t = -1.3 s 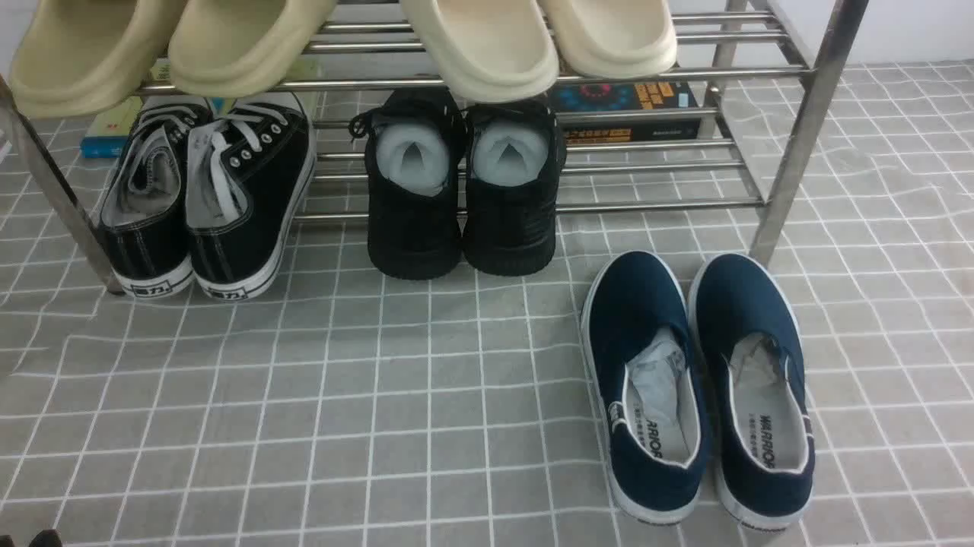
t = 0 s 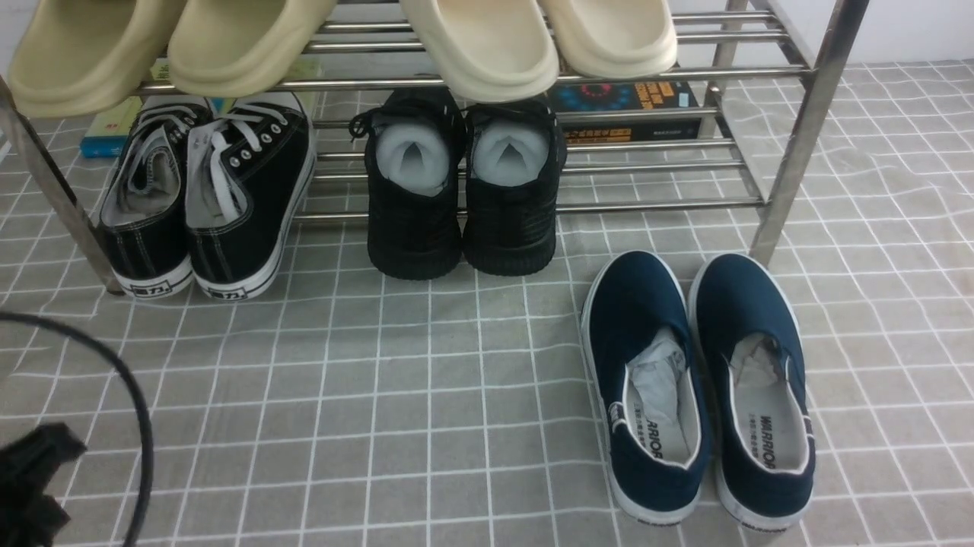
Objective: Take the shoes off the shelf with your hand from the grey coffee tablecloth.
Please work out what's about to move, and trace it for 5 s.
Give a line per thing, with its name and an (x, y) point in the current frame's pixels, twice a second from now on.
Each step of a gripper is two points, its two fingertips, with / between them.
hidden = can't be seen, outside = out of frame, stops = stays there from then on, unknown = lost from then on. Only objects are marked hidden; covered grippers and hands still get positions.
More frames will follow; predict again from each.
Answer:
black canvas sneaker with white laces: (154, 198) (154, 198) (154, 198) (136, 251) (117, 305) (113, 394) (114, 413) stops
black canvas sneaker with white laces: (248, 195) (248, 195) (248, 195) (248, 195) (248, 195) (248, 195) (248, 195) (248, 195) (246, 198) (250, 217) (256, 266)
robot's left gripper: (53, 518)/(53, 518) (43, 304)/(82, 262) (106, 242)/(125, 192) (130, 275)/(145, 241) (56, 305)/(60, 299) (27, 463)/(32, 456) (27, 503)/(40, 487) (49, 300)/(93, 245) (188, 272)/(218, 225) (210, 302)/(214, 297) (149, 381)/(155, 375)

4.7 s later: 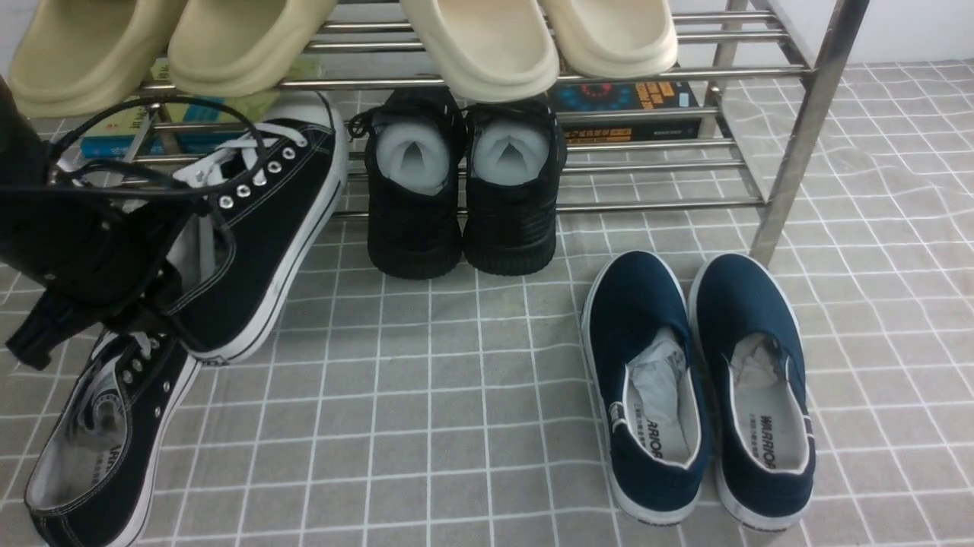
black canvas sneaker with white laces: (254, 228) (258, 291) (262, 355) (265, 395) stops
robot's left gripper: (182, 319)/(187, 314) (172, 422)/(177, 416) (203, 464)/(208, 458) (207, 488)/(212, 482) (173, 487)/(214, 455) (180, 358)/(181, 358) (117, 438)/(118, 438) (107, 455)/(110, 455) (47, 487)/(52, 486) outside outside

